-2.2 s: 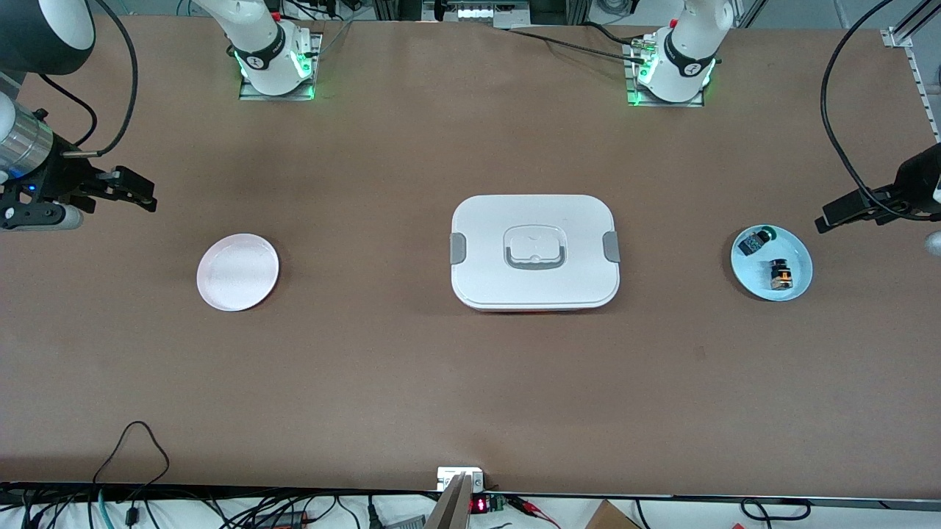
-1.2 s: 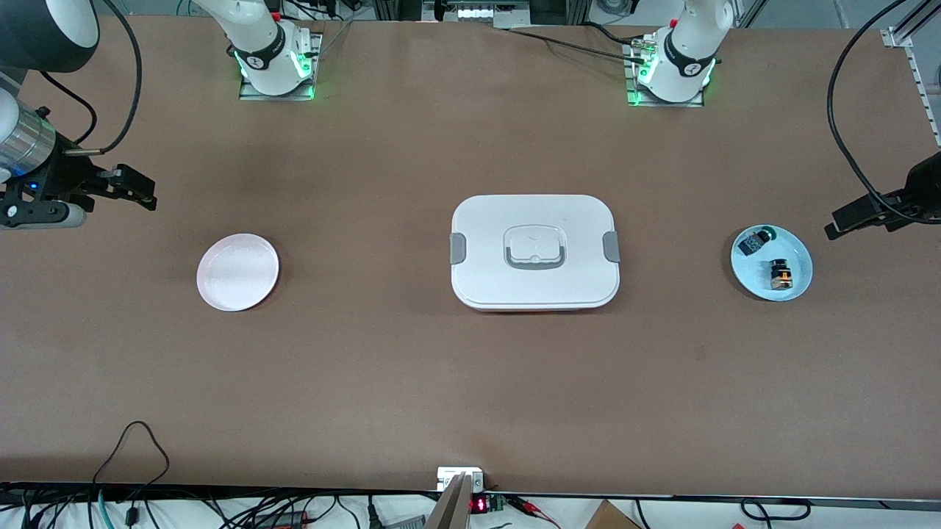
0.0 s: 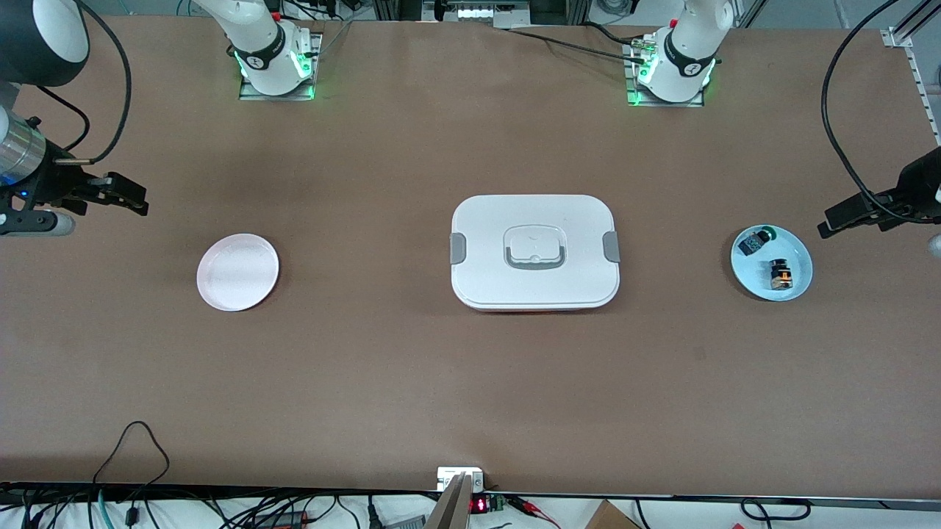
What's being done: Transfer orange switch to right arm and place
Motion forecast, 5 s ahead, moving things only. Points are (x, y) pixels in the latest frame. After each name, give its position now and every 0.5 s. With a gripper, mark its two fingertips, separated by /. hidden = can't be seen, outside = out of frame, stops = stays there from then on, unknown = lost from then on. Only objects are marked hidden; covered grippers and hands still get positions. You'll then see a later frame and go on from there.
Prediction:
robot's left gripper: (822, 232)/(876, 226) (784, 222)/(836, 219) (822, 247)/(871, 266) (818, 261)/(851, 296) (791, 264)/(810, 303) (789, 267)/(800, 305) (787, 259)/(794, 297) (783, 255)/(789, 292) (782, 257)/(786, 292) (781, 260)/(784, 289) (778, 264)/(783, 293)
robot's right gripper: (87, 210)/(143, 210) (75, 208)/(130, 211) (75, 207)/(131, 210) (78, 208)/(133, 210) (97, 217)/(150, 218) (113, 223)/(164, 223) (146, 225)/(194, 223) (160, 223)/(206, 220) (197, 224)/(235, 220) (215, 226)/(248, 222) (269, 221)/(288, 216)

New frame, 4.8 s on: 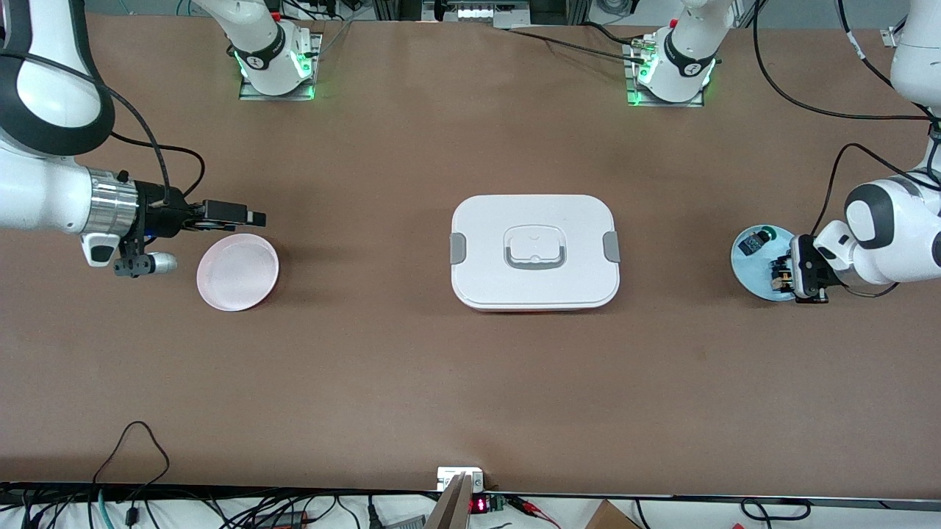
orange and black switch: (781, 273) (759, 274) (705, 266) (629, 230) (553, 194) (490, 188) (478, 196) (463, 206) (457, 210) stops
robot's left gripper: (782, 261)/(785, 290) (758, 261)/(762, 292) (705, 248)/(705, 282) (651, 218)/(645, 257) (551, 170)/(540, 214) (491, 161)/(480, 206) (483, 170)/(472, 214) (461, 183)/(453, 227) stops
robot's right gripper: (235, 225)/(263, 220) (302, 218)/(313, 213) (369, 218)/(371, 209) (441, 210)/(444, 201) (463, 214)/(462, 205) (463, 215)/(462, 207) (453, 216)/(451, 208) (453, 206)/(451, 198) (456, 197)/(455, 192) stops

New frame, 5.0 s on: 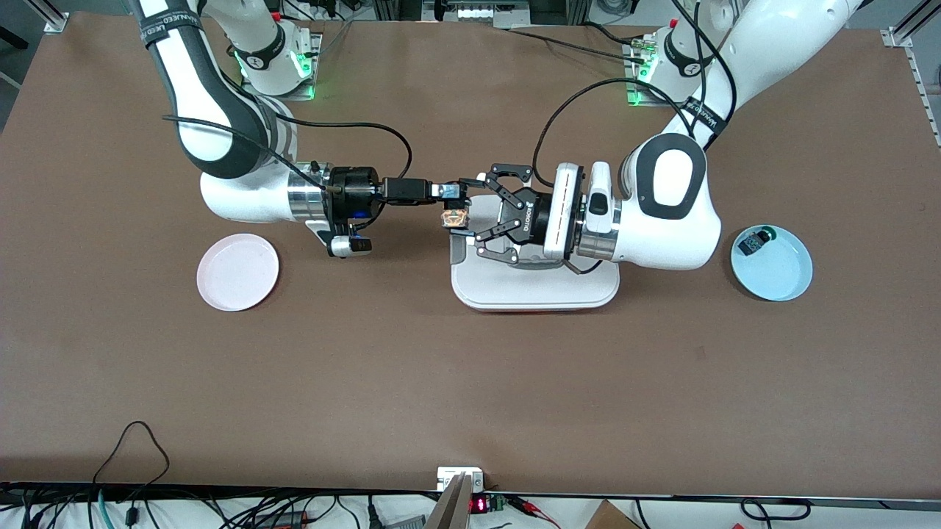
orange and black switch: (456, 210) (454, 210) (453, 211) (450, 214) (430, 219) (395, 226) (337, 232) (277, 238) (235, 246) (220, 259) (222, 267)
robot's left gripper: (458, 185)/(451, 229) (458, 185)/(451, 230) (458, 185)/(451, 230) (481, 197)/(474, 257) (553, 245)/(555, 306) (644, 266)/(652, 328) (741, 202)/(753, 264) (761, 173)/(799, 222) (771, 184)/(817, 228) (796, 192)/(847, 233) (794, 176)/(856, 198)
robot's right gripper: (461, 193)/(459, 190) (460, 193)/(459, 191) (460, 193)/(459, 191) (458, 195)/(457, 193) (442, 206)/(440, 204) (395, 213)/(400, 209) (316, 217)/(326, 210) (257, 230)/(269, 218) (216, 246)/(227, 232) (203, 266)/(212, 251) (206, 273)/(213, 258)

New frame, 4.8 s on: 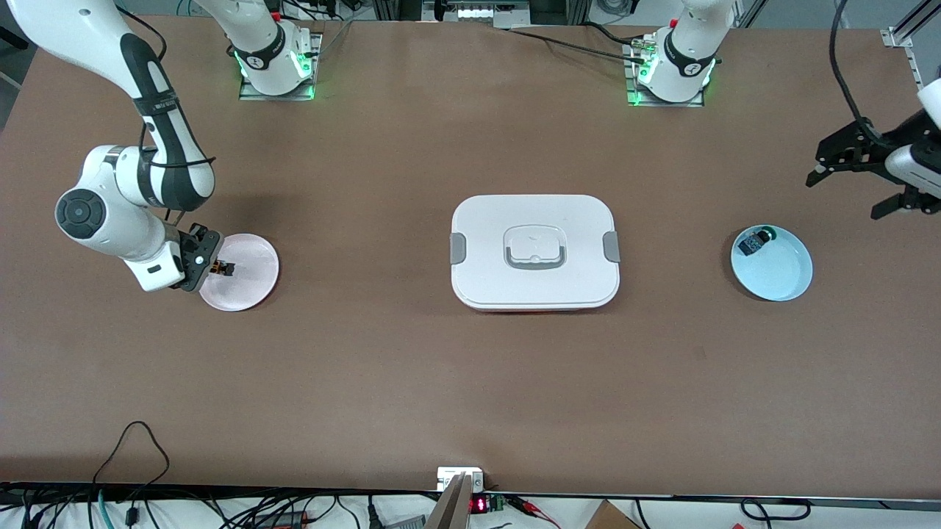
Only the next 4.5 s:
orange and black switch: (219, 267) (227, 267) (234, 267) stops
robot's left gripper: (808, 183)/(868, 213) (788, 171)/(851, 183) (796, 176)/(861, 180) (795, 177)/(859, 179) (816, 182)/(876, 176) (824, 186)/(881, 177) (827, 186)/(885, 177) (834, 188)/(892, 179) (834, 188)/(892, 179) (842, 185)/(902, 176)
robot's right gripper: (203, 272)/(211, 258) (212, 272)/(219, 258) (220, 273)/(227, 258) (221, 277)/(231, 254) (203, 289)/(230, 257) (180, 264)/(221, 246) (156, 210)/(205, 209) (64, 205)/(123, 205) (64, 183)/(122, 185) (64, 176)/(123, 178)

